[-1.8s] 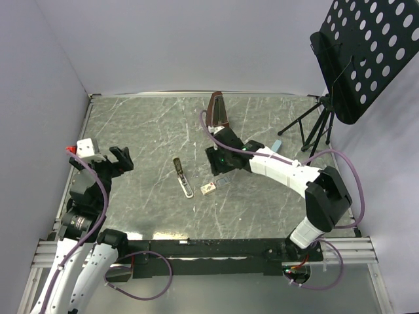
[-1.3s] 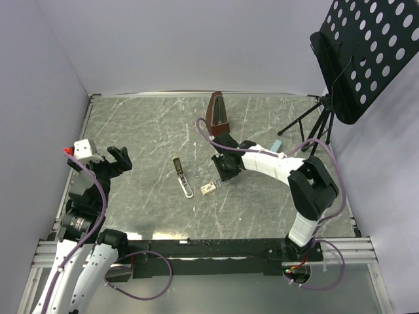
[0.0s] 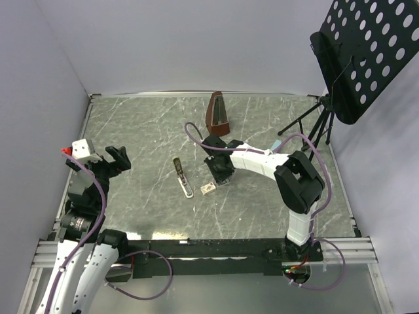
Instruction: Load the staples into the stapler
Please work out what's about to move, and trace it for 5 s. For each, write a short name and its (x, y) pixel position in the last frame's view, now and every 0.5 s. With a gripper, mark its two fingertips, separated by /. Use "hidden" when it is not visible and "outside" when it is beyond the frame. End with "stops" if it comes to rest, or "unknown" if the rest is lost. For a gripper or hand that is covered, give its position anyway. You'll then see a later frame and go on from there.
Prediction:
small metal staple strip: (223, 181) hidden hidden hidden hidden hidden hidden hidden (187, 187) stops
robot's right gripper: (218, 181)/(222, 180) (218, 182)/(221, 180) (217, 184)/(221, 182) (218, 183)/(220, 182) (217, 177)/(219, 176) (201, 178)/(203, 177) (187, 180)/(189, 179) (184, 181)/(186, 180) stops

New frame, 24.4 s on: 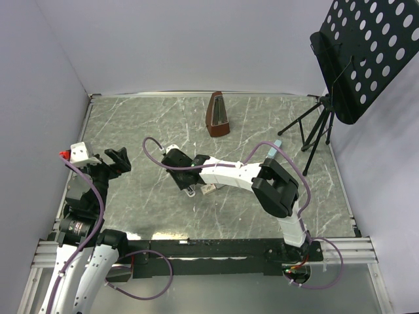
robot's left gripper: (99, 154)/(124, 148) (93, 156)/(117, 148) (73, 165)/(96, 151) (73, 165)/(96, 151) (74, 165)/(97, 151) (75, 165)/(98, 151) (75, 164)/(98, 151) (75, 164)/(99, 151) (76, 163)/(100, 151) (103, 150)/(128, 145) (127, 133)/(150, 132)
robot's right gripper: (181, 184)/(185, 182) (178, 186)/(182, 181) (178, 187)/(182, 182) (180, 186)/(183, 181) (181, 184)/(183, 180) (181, 186)/(184, 182) (182, 185)/(183, 182) (181, 184)/(182, 182) (183, 183)/(185, 180) (217, 177)/(220, 176) (235, 181)/(237, 181)

